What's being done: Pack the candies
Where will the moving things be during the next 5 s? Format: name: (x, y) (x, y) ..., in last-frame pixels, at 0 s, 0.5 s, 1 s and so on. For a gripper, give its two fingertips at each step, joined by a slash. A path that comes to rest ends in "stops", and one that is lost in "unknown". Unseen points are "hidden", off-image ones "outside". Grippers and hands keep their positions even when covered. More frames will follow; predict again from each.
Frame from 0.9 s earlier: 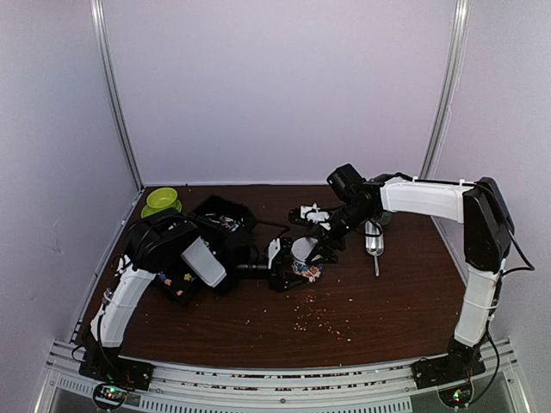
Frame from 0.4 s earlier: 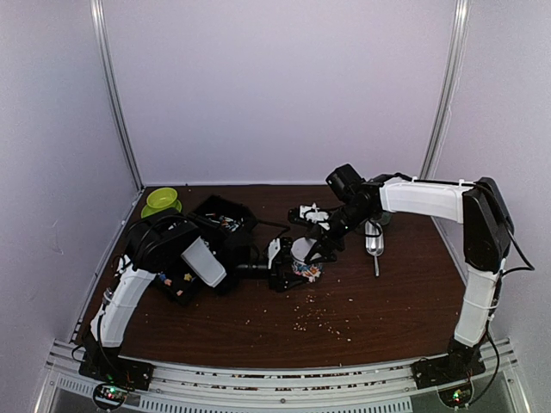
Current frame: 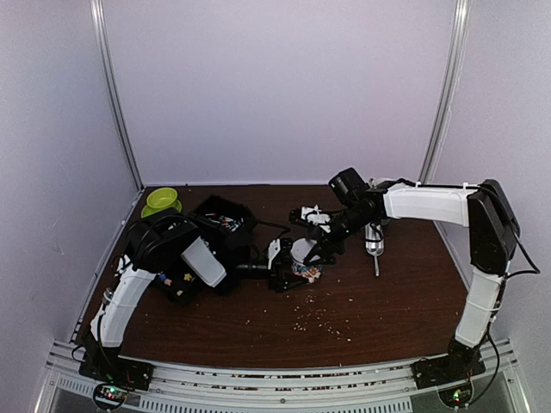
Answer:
lidded candy jar: (306, 260) (306, 261) (306, 262) (307, 261) (307, 260) (309, 258) (324, 254) (332, 261) (321, 267) (304, 273) (289, 272)
robot's left gripper: (305, 261)/(308, 281) (305, 262)/(307, 283) (305, 262)/(307, 283) (304, 262)/(307, 282) (303, 260)/(307, 281) (300, 255)/(307, 281) (298, 254)/(307, 279) (283, 249)/(299, 271) (279, 238)/(299, 257) (239, 216)/(268, 231) (193, 221)/(226, 232)
robot's right gripper: (306, 262)/(308, 238) (301, 264)/(309, 240) (303, 263)/(316, 241) (303, 261)/(319, 241) (303, 259)/(320, 241) (305, 257)/(324, 240) (321, 252)/(341, 236) (328, 260)/(347, 244) (326, 265)/(344, 248) (301, 273)/(318, 253) (281, 271)/(299, 250)

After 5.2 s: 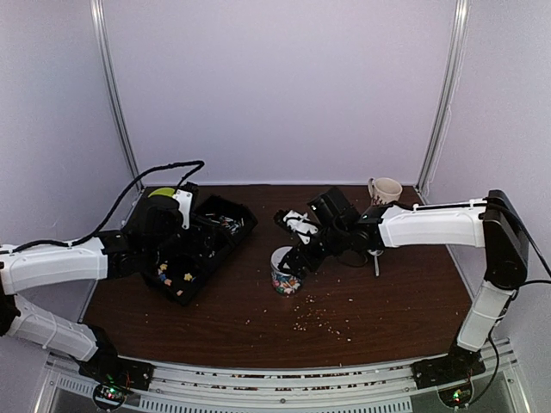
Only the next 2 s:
robot's left gripper: (183, 220)/(217, 229) (163, 215)/(198, 220) (139, 219)/(174, 222) (112, 228)/(148, 231) (104, 236)/(139, 241)
robot's right gripper: (280, 268)/(299, 245) (298, 241)/(322, 218) (372, 214)/(405, 204) (412, 216)/(447, 212) (409, 230)/(444, 223)

